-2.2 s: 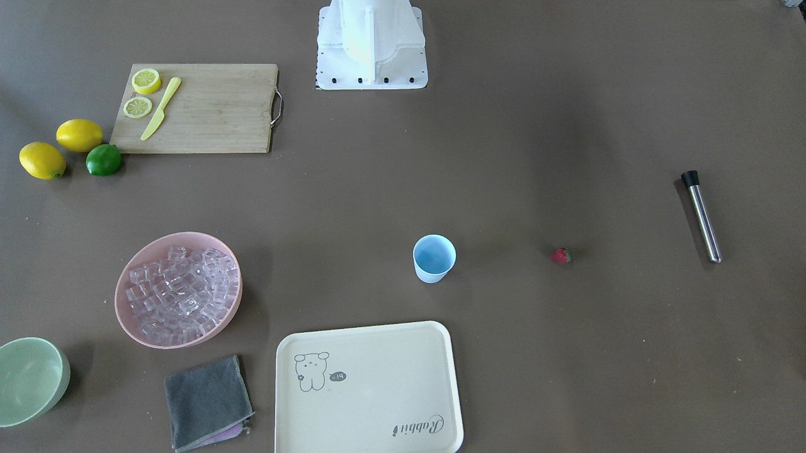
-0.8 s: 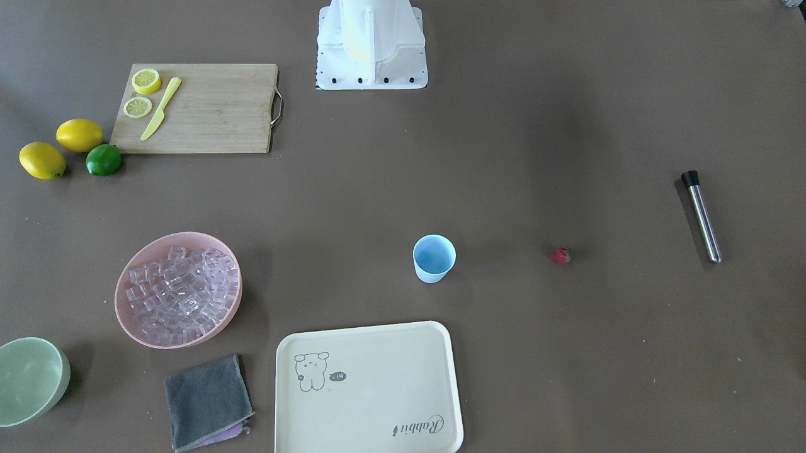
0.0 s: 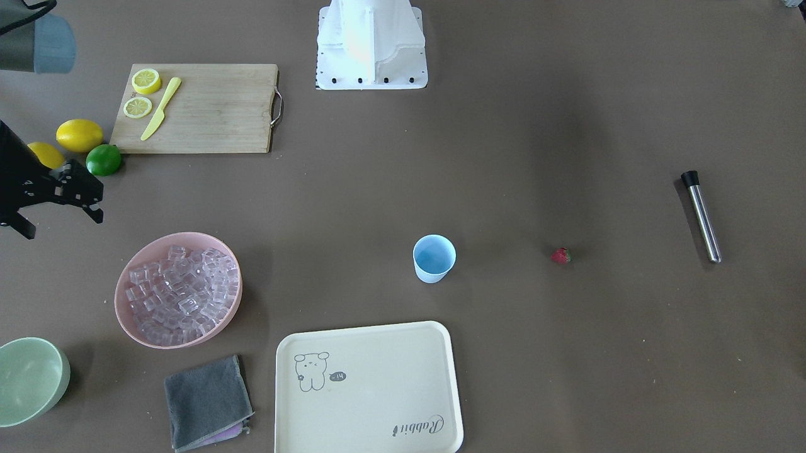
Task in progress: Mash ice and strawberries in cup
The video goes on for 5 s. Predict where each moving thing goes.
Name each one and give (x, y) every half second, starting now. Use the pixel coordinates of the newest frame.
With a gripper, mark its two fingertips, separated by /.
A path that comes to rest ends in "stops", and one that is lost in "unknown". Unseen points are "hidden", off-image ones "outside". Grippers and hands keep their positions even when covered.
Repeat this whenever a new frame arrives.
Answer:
clear ice cube: (189, 306) (189, 306) (189, 306) (189, 306) (189, 306) (189, 306) (187, 302) (250, 281) (361, 247) (392, 251) (414, 259)
robot's right gripper: (101, 220)/(38, 235) (183, 250)/(126, 268) (185, 282)/(135, 308) (198, 292)/(151, 321) (206, 294)/(166, 321) (200, 302)/(183, 314) (195, 305)/(181, 314) (240, 282)/(224, 288) (371, 248)/(355, 251) (432, 252)/(417, 252) (441, 253)/(425, 254)

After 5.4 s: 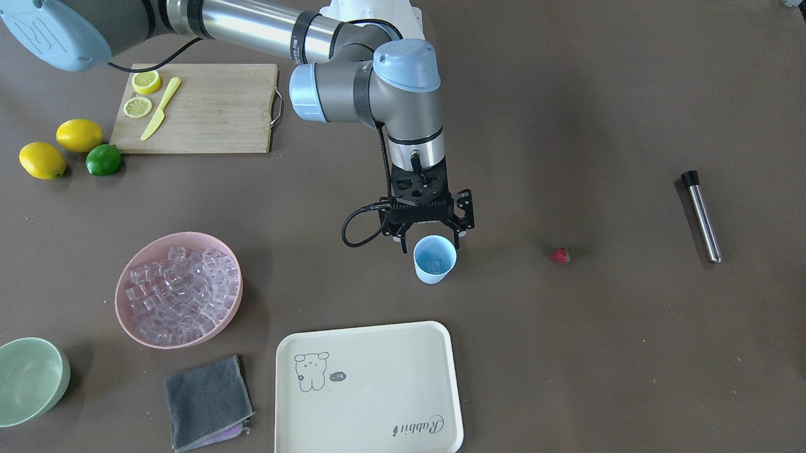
clear ice cube: (200, 268) (200, 268) (200, 268) (200, 268) (200, 268) (200, 268) (200, 268) (200, 268) (204, 264) (211, 256) (219, 247)
robot's right gripper: (451, 248)/(409, 251) (350, 246)/(299, 256) (236, 259)/(185, 260) (184, 275)/(139, 263) (201, 276)/(162, 257) (209, 271)/(184, 258) (211, 271)/(186, 257) (209, 273)/(188, 261) (215, 275)/(201, 267) (213, 281)/(201, 275) (222, 255)/(208, 250)

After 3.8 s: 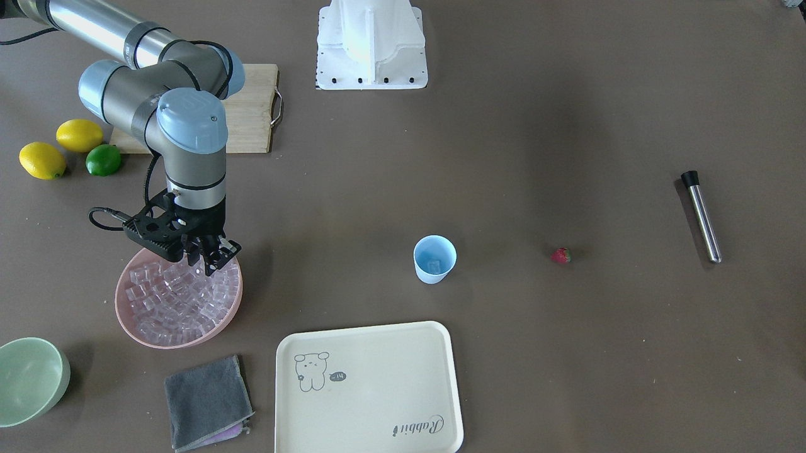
clear ice cube: (200, 268) (208, 260) (215, 251) (274, 248) (388, 250) (441, 252) (441, 252) (438, 254) (435, 257) stops
robot's right gripper: (211, 272)/(194, 263) (216, 281)/(204, 274) (206, 271)/(193, 265) (297, 250)/(283, 246) (426, 267)/(412, 263) (455, 259)/(441, 256) (449, 258)/(435, 255) (452, 259)/(421, 255) (405, 261)/(352, 257) (288, 281)/(232, 283) (222, 295)/(163, 299)

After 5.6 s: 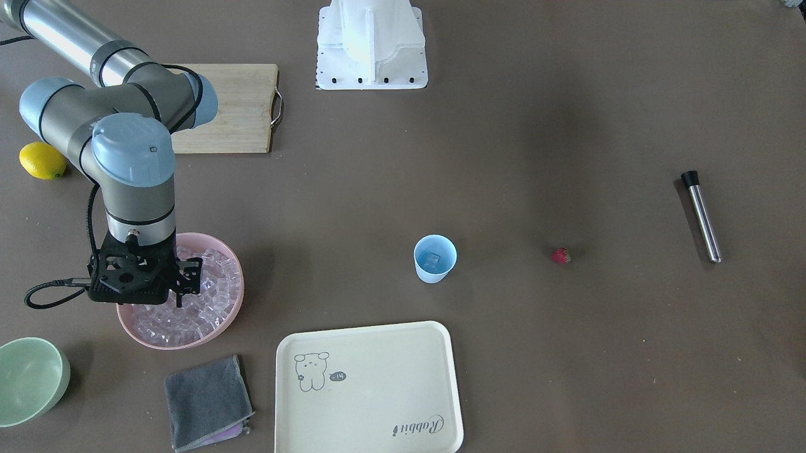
clear ice cube: hidden hidden hidden hidden hidden hidden hidden (217, 267) (281, 259) (369, 249) (437, 242)
robot's right gripper: (179, 303)/(126, 301) (171, 296)/(121, 303) (168, 294)/(124, 310) (167, 296)/(130, 310) (163, 299)/(138, 309) (161, 302)/(144, 308) (163, 302)/(146, 308) (196, 280)/(178, 284) (334, 248)/(317, 249) (433, 249)/(417, 250) (447, 243)/(431, 244)

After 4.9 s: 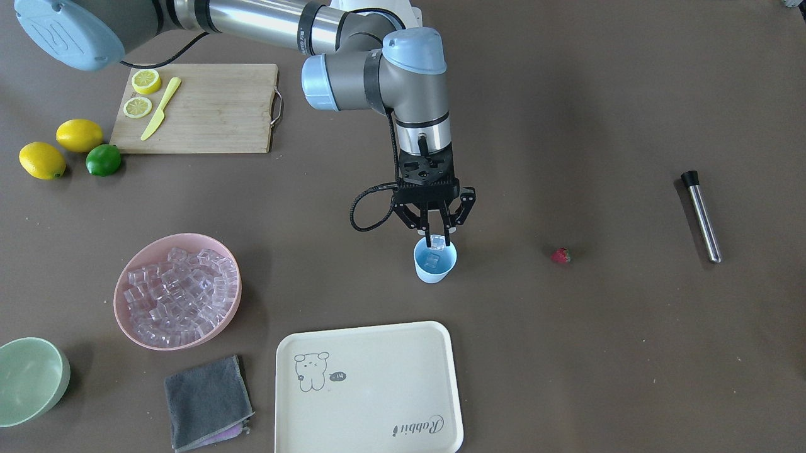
clear ice cube: (437, 242) (437, 243) (434, 250) (431, 258) stops
robot's left gripper: outside outside outside outside outside outside outside (771, 181)/(729, 178) (670, 213)/(627, 208) (593, 237)/(549, 230) (573, 247)/(533, 241)
robot's right gripper: (446, 243)/(431, 244) (446, 244)/(431, 245) (447, 245)/(428, 247) (449, 245)/(426, 246) (447, 237)/(401, 243) (324, 243)/(276, 254) (148, 240)/(95, 256) outside outside outside outside

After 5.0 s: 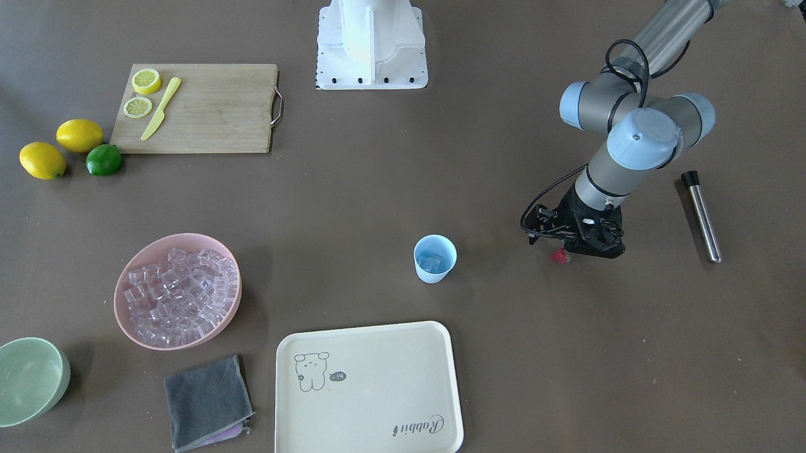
red strawberry: (560, 255) (560, 255) (560, 255) (541, 262) (513, 268) (465, 259) (442, 254) (434, 257) (436, 265) stops
robot's left gripper: (573, 247)/(532, 241) (572, 252)/(534, 246) (569, 257)/(545, 253) (566, 262)/(549, 259) (521, 270)/(502, 267) (471, 260)/(453, 258) (440, 253)/(422, 252) (453, 253)/(421, 252) (510, 249)/(465, 249) (638, 245)/(595, 245) (739, 228)/(696, 229)

